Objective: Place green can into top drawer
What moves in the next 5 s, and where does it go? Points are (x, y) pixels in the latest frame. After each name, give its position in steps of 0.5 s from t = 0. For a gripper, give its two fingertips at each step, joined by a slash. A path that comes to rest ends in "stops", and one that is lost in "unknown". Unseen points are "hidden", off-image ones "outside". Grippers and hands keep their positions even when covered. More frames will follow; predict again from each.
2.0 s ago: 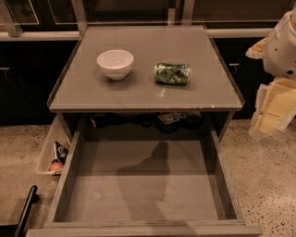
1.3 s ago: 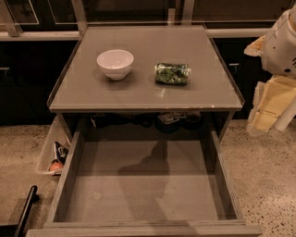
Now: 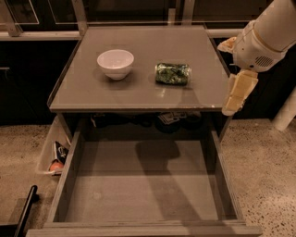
robot gripper: (218, 48)/(226, 113) (218, 48)/(224, 113) (217, 47)/(219, 110) (214, 49)/(214, 106) (212, 50)/(210, 103) (210, 50)/(206, 100) (202, 44)/(199, 93) (197, 44)/(193, 91) (191, 44)/(187, 89) (186, 45)/(183, 89) (184, 50)/(180, 91)

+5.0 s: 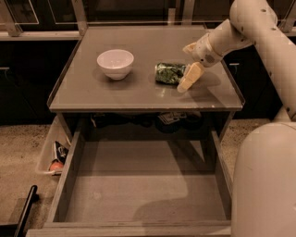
green can: (173, 74) (173, 74) (173, 74) (172, 73) (172, 73) (173, 74) (174, 75) (179, 74) (184, 77) (188, 92) (189, 113)
robot gripper: (184, 50)/(180, 91) (179, 48)/(176, 89) (174, 54)/(173, 85) (170, 61)/(171, 81) (170, 62)/(171, 78) (171, 63)/(172, 79) (172, 64)/(173, 81) (177, 63)/(178, 81) (182, 65)/(183, 85) (185, 79)/(187, 101) (187, 99)/(188, 123)

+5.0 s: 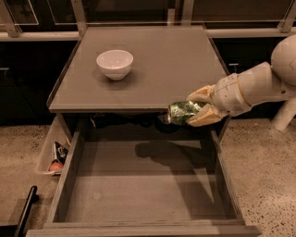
green can: (189, 113) (186, 131) (183, 139) (174, 149) (169, 156) (168, 157) (168, 157) (168, 159) (170, 162) (171, 165) (171, 166)
robot gripper: (187, 99)/(188, 123) (184, 118)/(185, 142) (181, 126)/(182, 150) (173, 136)/(173, 158) (171, 144)/(168, 165) (170, 146)/(167, 167) (169, 147)/(166, 167) (169, 149)/(167, 169) (171, 143)/(169, 177) (175, 133)/(172, 184) (177, 121)/(175, 181)

